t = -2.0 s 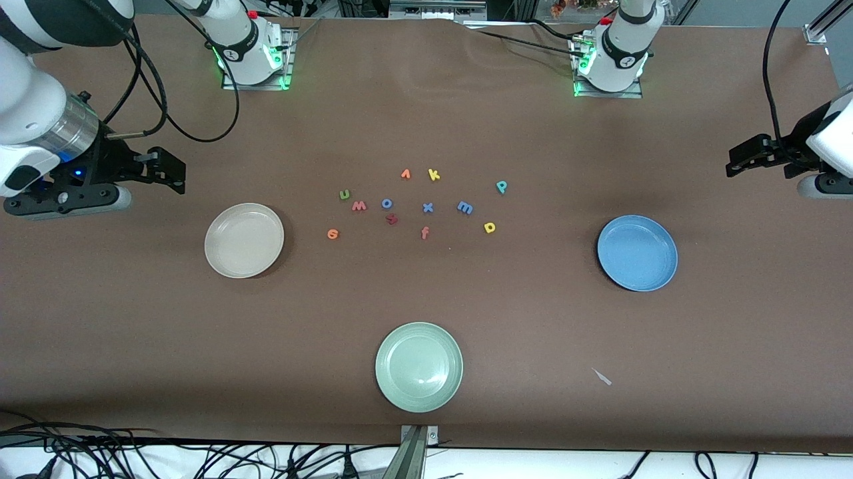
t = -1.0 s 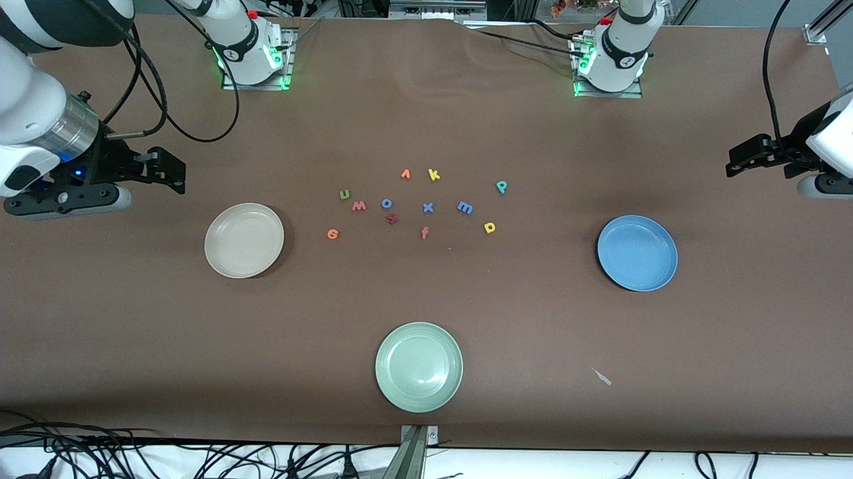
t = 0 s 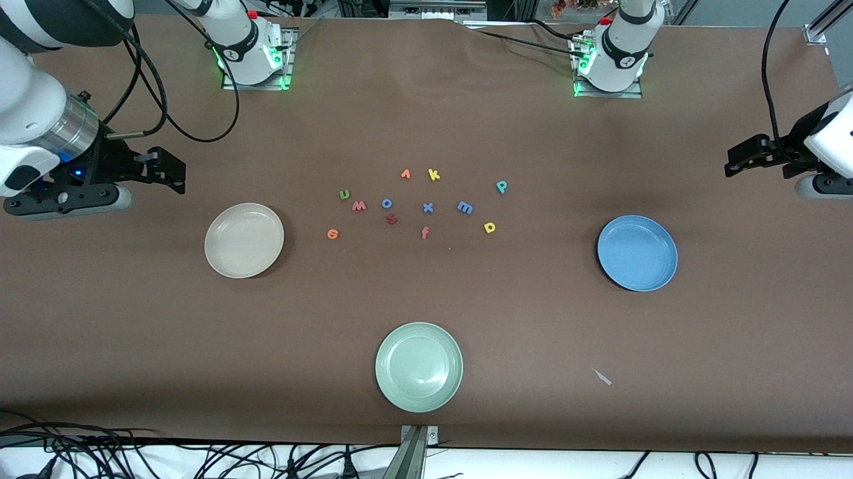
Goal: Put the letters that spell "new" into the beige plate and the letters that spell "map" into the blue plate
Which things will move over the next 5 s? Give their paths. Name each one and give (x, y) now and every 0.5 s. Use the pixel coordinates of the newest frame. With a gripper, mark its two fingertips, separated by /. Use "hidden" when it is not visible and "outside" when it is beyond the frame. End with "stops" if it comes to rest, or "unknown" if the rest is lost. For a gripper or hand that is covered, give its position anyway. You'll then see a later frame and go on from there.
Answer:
robot's left gripper: (728, 171)/(782, 173) (726, 171)/(781, 173) (662, 189)/(712, 187) (551, 195)/(592, 187) (495, 193)/(528, 182) (486, 197)/(516, 186) (488, 197)/(512, 189) (491, 194)/(509, 187) (494, 192)/(503, 188) (501, 199)/(510, 194) (547, 225)/(558, 222)
robot's right gripper: (126, 196)/(181, 190) (126, 196)/(181, 190) (125, 196)/(181, 190) (125, 196)/(181, 190) (125, 196)/(180, 190) (125, 197)/(181, 190) (124, 197)/(180, 191) (122, 197)/(178, 191) (128, 201)/(182, 195) (157, 210)/(208, 202) (173, 223)/(222, 216)

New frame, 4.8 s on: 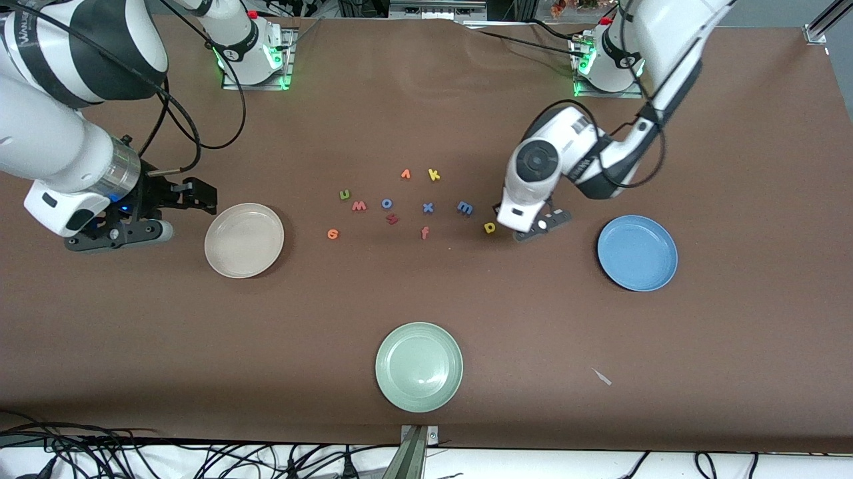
robot's left gripper: (512, 210)/(521, 205) (589, 237)/(601, 235) (624, 252)/(639, 253) (575, 255)/(612, 253) (499, 241)/(532, 231) (475, 231)/(504, 218) (479, 232)/(500, 222) (483, 231)/(498, 225) (485, 232)/(494, 228) (531, 246)/(540, 242) (601, 251)/(612, 250)
robot's right gripper: (162, 217)/(212, 209) (202, 230)/(248, 227) (264, 237)/(303, 240) (289, 244)/(324, 249) (311, 240)/(343, 248) (316, 241)/(346, 248) (324, 237)/(351, 243) (330, 235)/(349, 240) (333, 236)/(342, 237) (274, 244)/(285, 244) (258, 240)/(269, 239)

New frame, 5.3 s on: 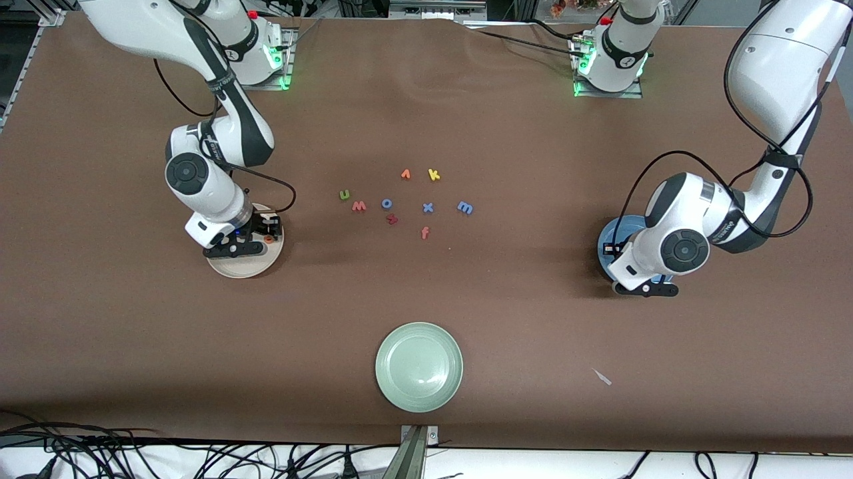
robot's left gripper: (617, 250)/(632, 250) (572, 247)/(607, 236) (506, 237)/(531, 214) (469, 228)/(487, 201) (461, 224)/(476, 197) (456, 219)/(469, 196) (459, 218)/(467, 203) (461, 216)/(466, 208) (484, 226)/(490, 218) (553, 242)/(563, 237) (612, 251)/(623, 250)
robot's right gripper: (252, 239)/(274, 237) (292, 218)/(319, 221) (329, 202)/(354, 207) (344, 202)/(368, 207) (348, 203)/(371, 208) (349, 203)/(371, 207) (351, 203)/(371, 207) (354, 205)/(367, 207) (336, 210)/(349, 212) (267, 229)/(283, 228) (240, 233)/(259, 230)

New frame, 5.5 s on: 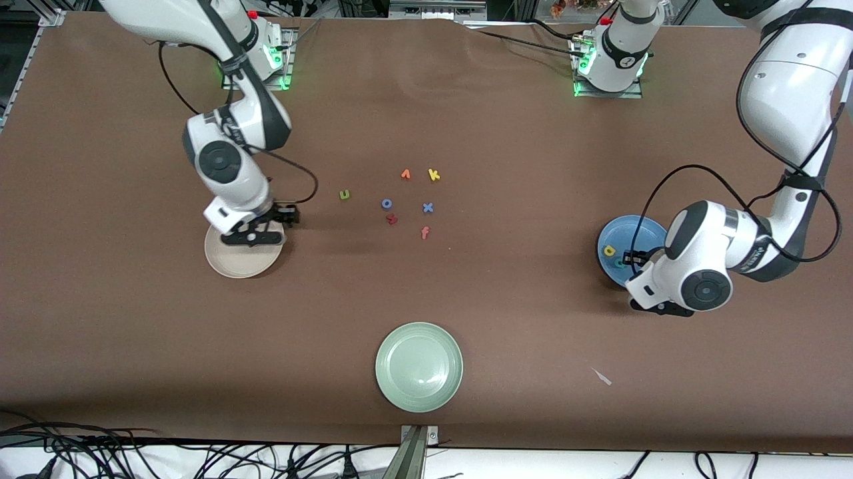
green letter n: (344, 194) (344, 194) (344, 194) (344, 194) (344, 194) hidden hidden hidden hidden (231, 225) (231, 225)
robot's left gripper: (635, 254)/(658, 256) (656, 251)/(699, 252) (692, 236)/(735, 231) (729, 181)/(780, 172) (730, 161)/(784, 153) (733, 165)/(786, 156) (741, 168)/(794, 157) stops
robot's right gripper: (257, 225)/(289, 224) (320, 195)/(349, 200) (327, 193)/(353, 197) (333, 194)/(356, 197) (340, 196)/(350, 197) (308, 200)/(319, 201) (229, 221)/(241, 219) (217, 226)/(244, 221) (196, 238)/(238, 231) (172, 227)/(219, 221) (142, 210)/(194, 204)

